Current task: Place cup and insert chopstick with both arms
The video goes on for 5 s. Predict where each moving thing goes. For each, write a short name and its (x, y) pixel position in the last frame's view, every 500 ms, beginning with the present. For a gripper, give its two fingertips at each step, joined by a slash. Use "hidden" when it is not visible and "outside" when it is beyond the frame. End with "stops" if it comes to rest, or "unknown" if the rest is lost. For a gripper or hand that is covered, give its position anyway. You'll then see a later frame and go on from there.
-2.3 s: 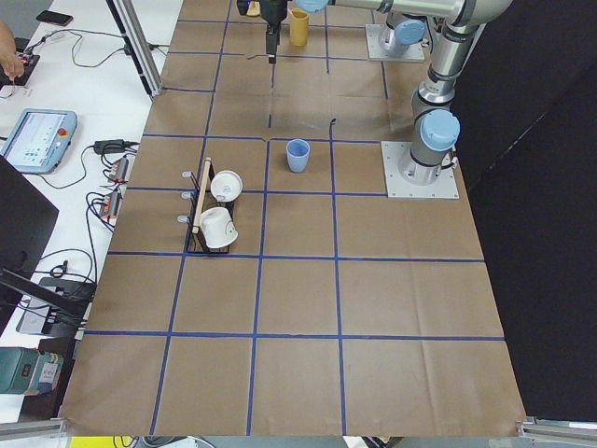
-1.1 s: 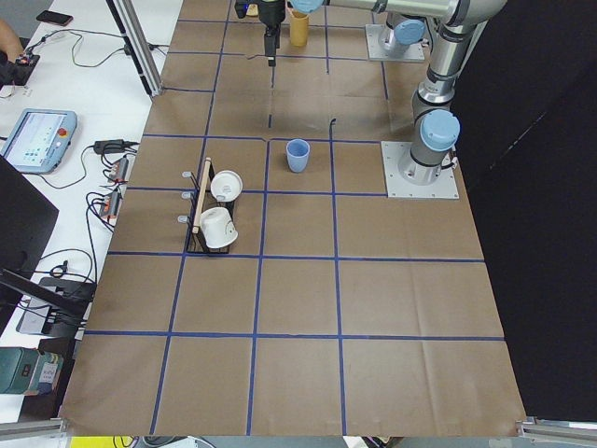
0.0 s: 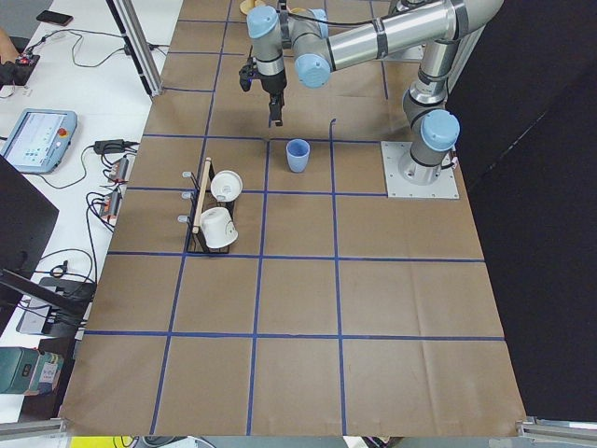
light blue cup: (298, 155) (298, 155) (298, 155) (298, 155) (289, 144) (275, 124) (273, 103) (273, 81) stops
robot's left gripper: (280, 124)/(282, 106) (287, 158)/(288, 138) (294, 168)/(295, 148) (297, 168)/(298, 156) (293, 160)/(293, 159) (278, 130)/(278, 129) (277, 95)/(276, 94) (277, 82)/(276, 82) (277, 83)/(277, 83) (273, 88)/(270, 77) (269, 83)/(269, 66)
robot's right gripper: (287, 11)/outside (292, 4)/outside (294, 2)/outside (293, 5)/outside (291, 9)/outside (290, 10)/outside (290, 10)/(289, 2) (291, 9)/(290, 5) (291, 7)/(291, 6) (289, 1)/outside outside

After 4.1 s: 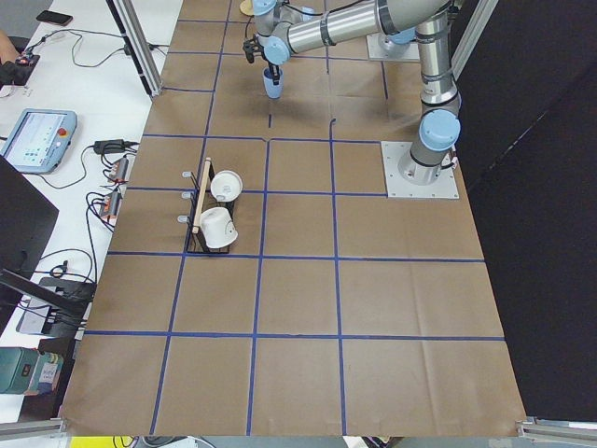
pink chopstick: hidden hidden hidden hidden (267, 28) (266, 43) (267, 52) (268, 56) (268, 60) (267, 63) (265, 66)
robot's left gripper: (277, 85)/(276, 83) (270, 87)/(268, 73) (272, 79)/(273, 61) (282, 62)/(284, 44) (287, 59)/(289, 40) stops
robot's right gripper: (291, 6)/(291, 5) outside outside outside (261, 3)/(261, 2) (260, 22)/(261, 22) (265, 33)/(266, 32) (266, 38)/(267, 37) (266, 40)/(268, 38) (260, 38)/(266, 28) (269, 26)/(272, 13)

